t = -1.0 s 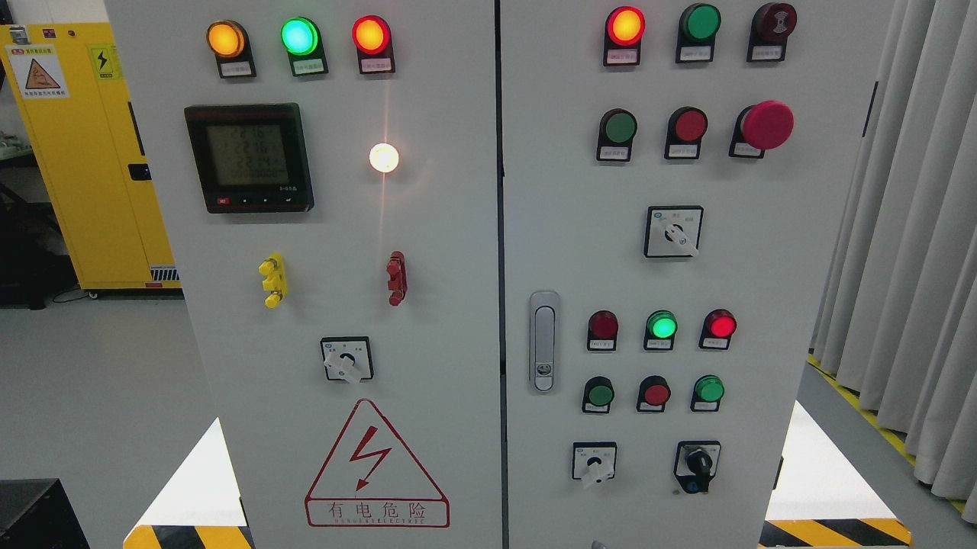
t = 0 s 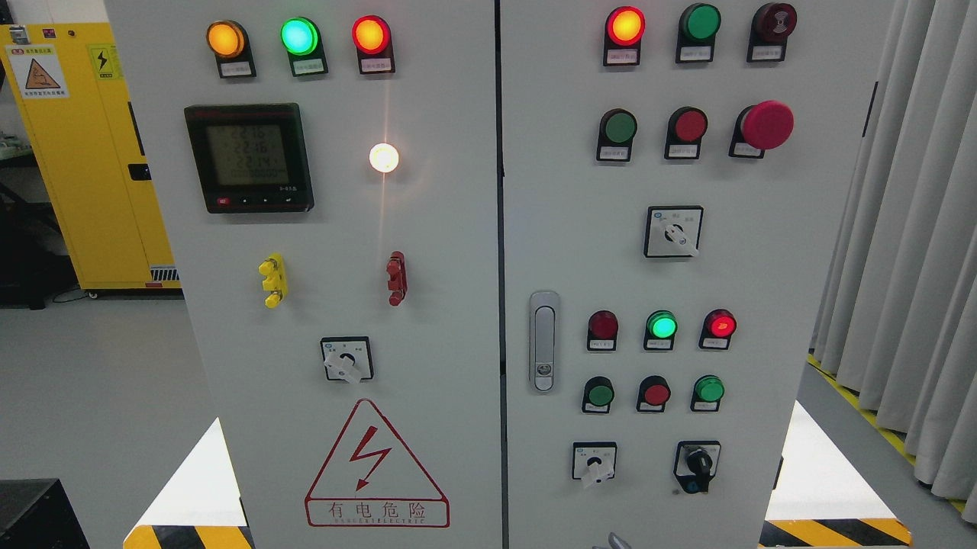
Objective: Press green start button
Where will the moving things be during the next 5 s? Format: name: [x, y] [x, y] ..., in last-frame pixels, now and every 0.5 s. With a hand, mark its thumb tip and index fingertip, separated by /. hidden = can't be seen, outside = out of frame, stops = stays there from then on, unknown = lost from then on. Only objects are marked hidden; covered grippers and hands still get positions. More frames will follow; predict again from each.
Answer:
five-fingered robot hand: [608, 547]/[612, 535] [601, 535]/[593, 487] [597, 504]/[590, 435] [600, 478]/[597, 407] [601, 470]/[598, 401] [599, 465]/[596, 399] [594, 459]/[594, 395] [594, 459]/[594, 395] [601, 467]/[601, 397] [616, 486]/[621, 413] [619, 511]/[625, 441]

